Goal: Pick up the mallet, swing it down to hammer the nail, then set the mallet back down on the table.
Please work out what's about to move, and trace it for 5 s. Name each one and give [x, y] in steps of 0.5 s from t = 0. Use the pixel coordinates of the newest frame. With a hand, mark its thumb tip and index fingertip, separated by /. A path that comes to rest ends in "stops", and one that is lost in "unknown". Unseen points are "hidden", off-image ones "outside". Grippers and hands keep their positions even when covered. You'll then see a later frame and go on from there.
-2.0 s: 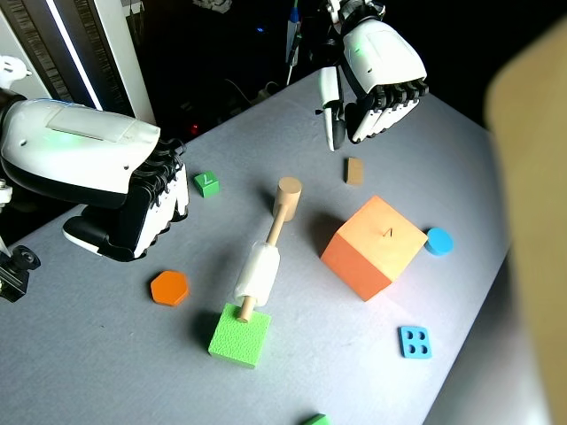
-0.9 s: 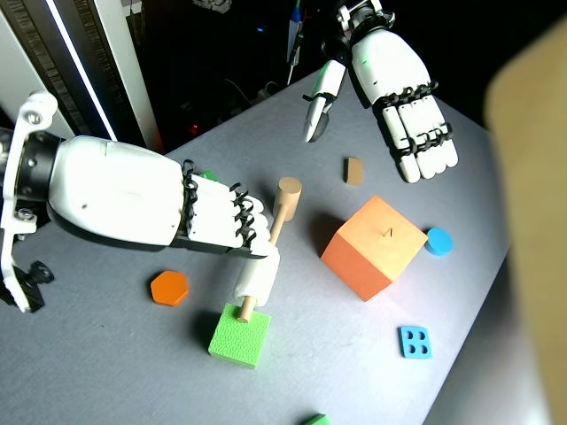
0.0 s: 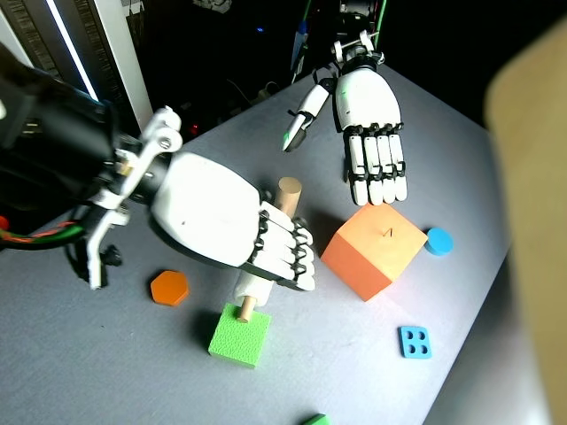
wooden mallet with white grip: [266, 251] [266, 251] [266, 251] [266, 251] [266, 251] [266, 251] [269, 252] [260, 251] [263, 247] [266, 244] [283, 238]
left robot hand: [244, 237]/[307, 239] [257, 252]/[316, 260] [260, 257]/[322, 264] [257, 259]/[319, 267] [257, 260]/[318, 270] [257, 261]/[315, 272] [260, 262]/[296, 267] [251, 257]/[270, 257] [252, 255]/[276, 255] [254, 252]/[281, 253] [271, 247]/[301, 248]
right robot hand: [286, 149]/[361, 203] [299, 158]/[372, 209] [300, 162]/[374, 212] [300, 166]/[372, 215] stops

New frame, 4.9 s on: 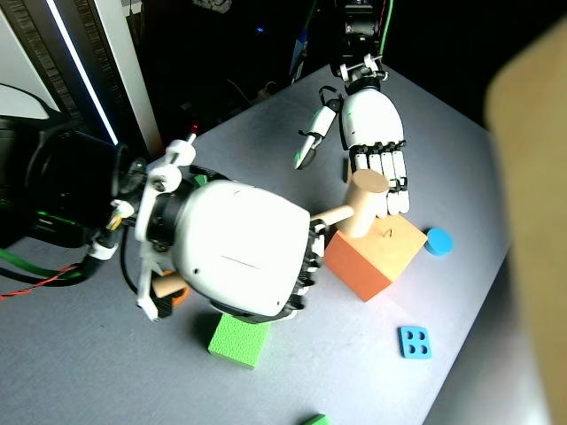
wooden mallet with white grip: [268, 242] [343, 225] [339, 237] [314, 255] [288, 268] [254, 256] [243, 241] [256, 232] [251, 243] [252, 235] [252, 235]
left robot hand: [255, 251]/[285, 251] [334, 235]/[365, 234] [331, 246]/[361, 245] [307, 264]/[335, 264] [282, 276]/[307, 276] [250, 263]/[272, 262] [238, 247]/[260, 246] [249, 234]/[281, 235] [246, 233]/[300, 236] [239, 232]/[306, 238] [212, 230]/[288, 234]
right robot hand: [297, 167]/[368, 216] [297, 167]/[368, 216] [297, 167]/[367, 216] [296, 167]/[367, 216] [297, 166]/[368, 215] [302, 159]/[375, 211] [301, 150]/[375, 203] [293, 140]/[369, 196] [291, 137]/[367, 193] stops

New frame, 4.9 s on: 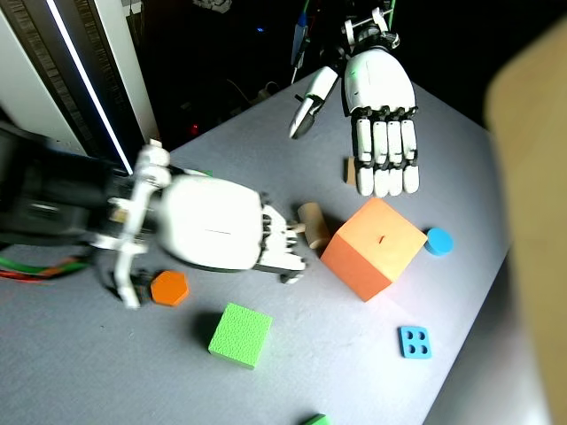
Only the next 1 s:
left robot hand: [217, 230]/[293, 236] [172, 229]/[243, 225] [162, 235]/[205, 230]
right robot hand: [292, 137]/[366, 194] [293, 141]/[349, 172] [299, 155]/[326, 161]

